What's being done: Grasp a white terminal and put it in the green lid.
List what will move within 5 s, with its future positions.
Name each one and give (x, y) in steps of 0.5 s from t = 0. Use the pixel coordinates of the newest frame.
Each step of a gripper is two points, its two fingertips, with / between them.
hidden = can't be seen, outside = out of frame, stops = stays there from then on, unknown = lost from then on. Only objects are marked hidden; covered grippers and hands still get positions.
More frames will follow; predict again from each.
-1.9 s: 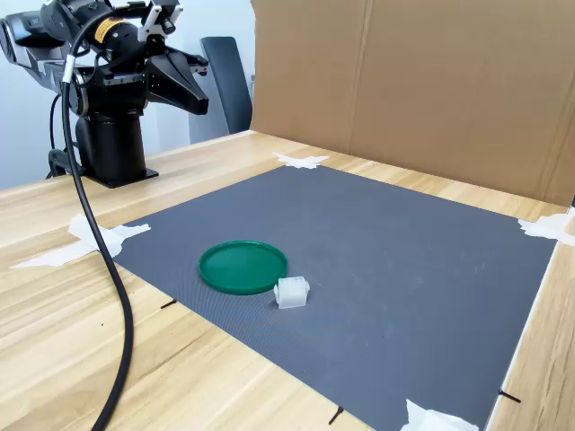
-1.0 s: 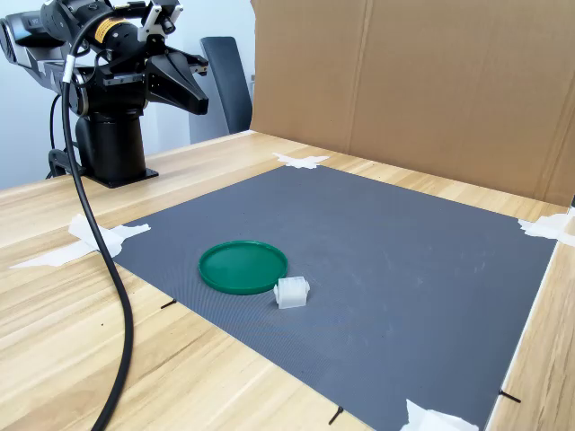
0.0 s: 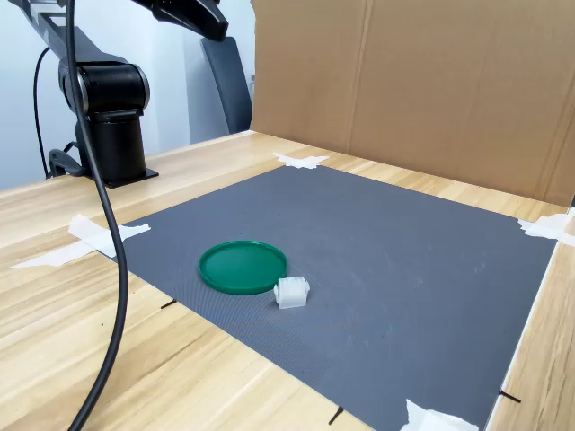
black robot gripper: (219, 33)/(224, 31) (238, 37)/(241, 35) (236, 54)/(238, 52) (220, 80)/(222, 78) (229, 118)/(229, 115) (253, 164)/(251, 161) (276, 211)/(266, 200) (292, 235)/(273, 212) (290, 265)/(272, 235) (294, 287)/(275, 257) (299, 303)/(278, 273)

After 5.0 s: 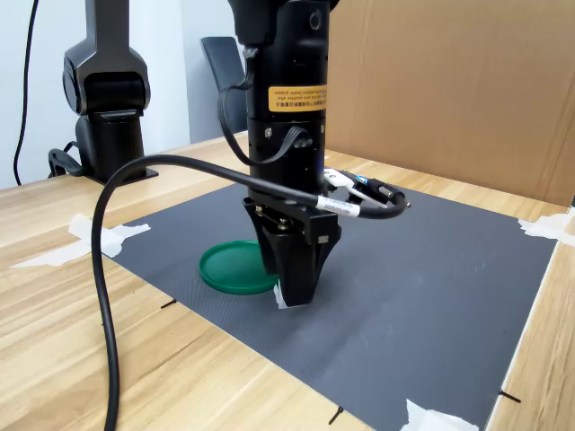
white terminal: (292, 293) (292, 293) (292, 293) (291, 294) (291, 228) (260, 230) (241, 241) (240, 253) stops
black robot gripper: (299, 303)/(278, 273) (298, 310)/(283, 286) (299, 308)/(287, 291) (295, 310)/(287, 295) (294, 242)/(288, 231) (262, 242)/(259, 232) (242, 251)/(240, 242) (243, 266)/(239, 249) (266, 211)/(270, 198) (258, 145)/(266, 137) (228, 82)/(232, 77)

